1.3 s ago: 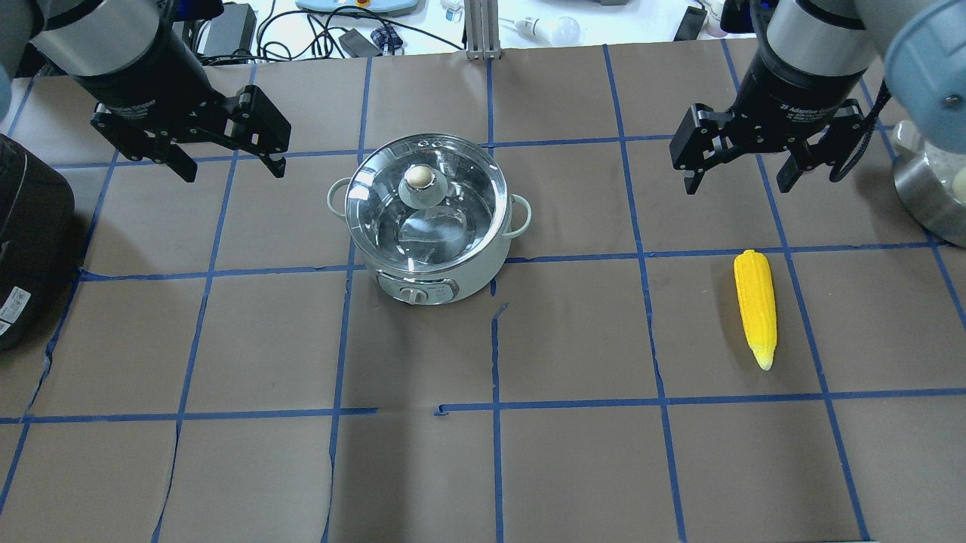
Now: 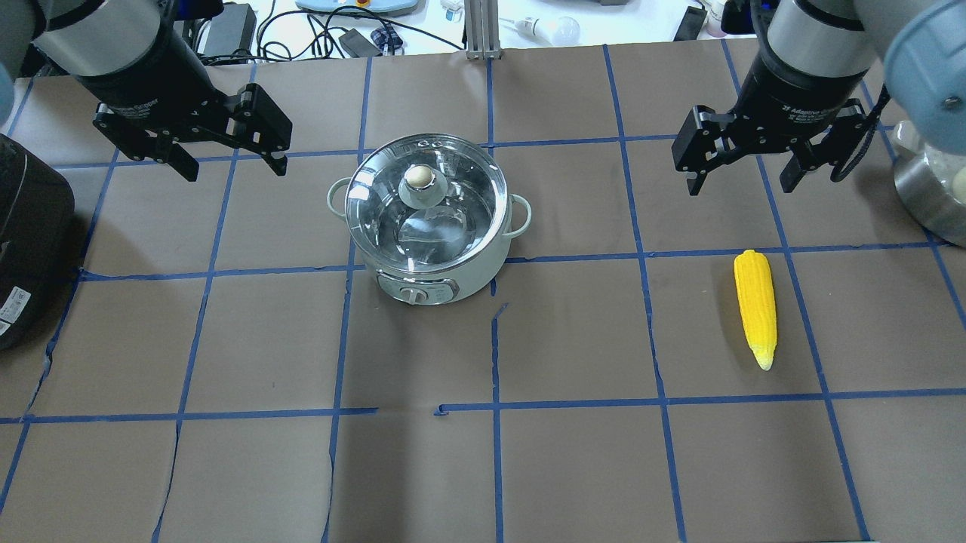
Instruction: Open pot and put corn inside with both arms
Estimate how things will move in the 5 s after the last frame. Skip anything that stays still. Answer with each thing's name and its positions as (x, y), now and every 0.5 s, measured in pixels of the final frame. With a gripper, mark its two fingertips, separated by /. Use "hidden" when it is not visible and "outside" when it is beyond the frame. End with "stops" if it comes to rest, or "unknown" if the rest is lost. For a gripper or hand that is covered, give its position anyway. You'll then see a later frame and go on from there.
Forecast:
glass pot lid: (427, 202) (427, 202) (427, 202) (427, 202) (427, 202) (427, 202) (427, 202) (423, 201) (410, 192) (344, 173) (233, 182)
yellow corn cob: (756, 308) (756, 308) (756, 308) (756, 308) (756, 308) (756, 308) (756, 308) (757, 308) (760, 297) (733, 244) (647, 174)
robot's left gripper: (201, 175)/(282, 169) (200, 174)/(281, 168) (201, 171)/(282, 164) (228, 151)/(305, 144) (346, 148)/(412, 139) (390, 167)/(451, 160) (398, 176)/(454, 171) (401, 182)/(445, 179) (392, 171)/(425, 169) (322, 138)/(357, 135) (208, 156)/(241, 154)
robot's right gripper: (694, 189)/(779, 187) (694, 190)/(779, 188) (694, 190)/(779, 188) (697, 189)/(782, 190) (749, 205)/(825, 215) (739, 243)/(803, 255) (725, 283)/(784, 288) (724, 304)/(780, 308) (741, 308)/(776, 312) (732, 242)/(759, 246) (634, 176)/(661, 176)

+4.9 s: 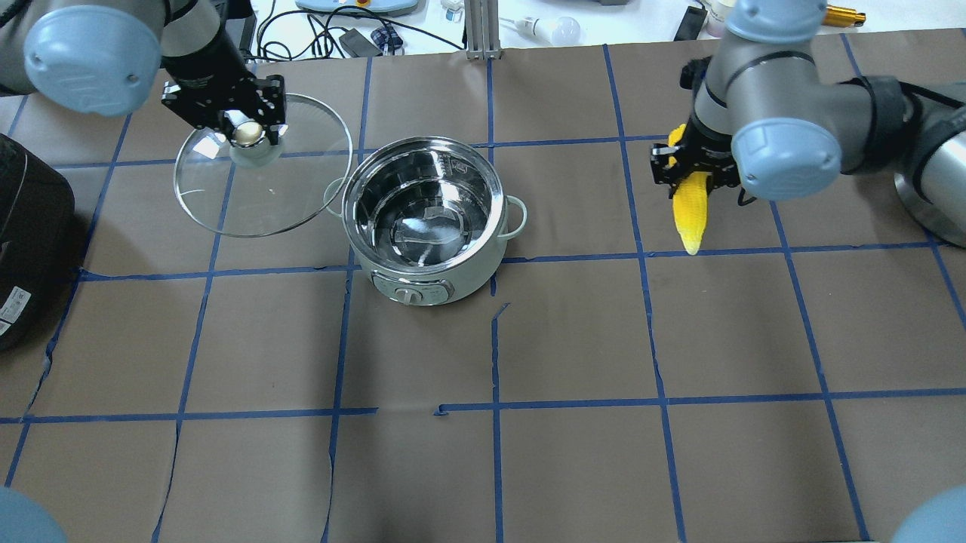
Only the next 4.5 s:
glass pot lid: (263, 164) (204, 208) (203, 229) (203, 251) (202, 263) (201, 266) stops
yellow corn cob: (688, 190) (581, 165) (517, 182) (453, 198) (418, 212) (417, 220) stops
robot's left gripper: (240, 143)/(274, 140) (170, 202)/(200, 201) (181, 236)/(208, 236) (182, 244)/(209, 244) (183, 248)/(210, 247) (181, 250)/(207, 248) (178, 256)/(207, 254) (154, 237)/(208, 233) (177, 170)/(243, 160) (227, 130)/(305, 123)
robot's right gripper: (671, 194)/(699, 196) (531, 156)/(554, 153) (432, 180)/(453, 176) (413, 198)/(435, 193) (390, 194)/(447, 182) (441, 147)/(501, 137) (558, 131)/(626, 131) (629, 133)/(703, 132) (669, 153)/(746, 152) (679, 174)/(758, 170)

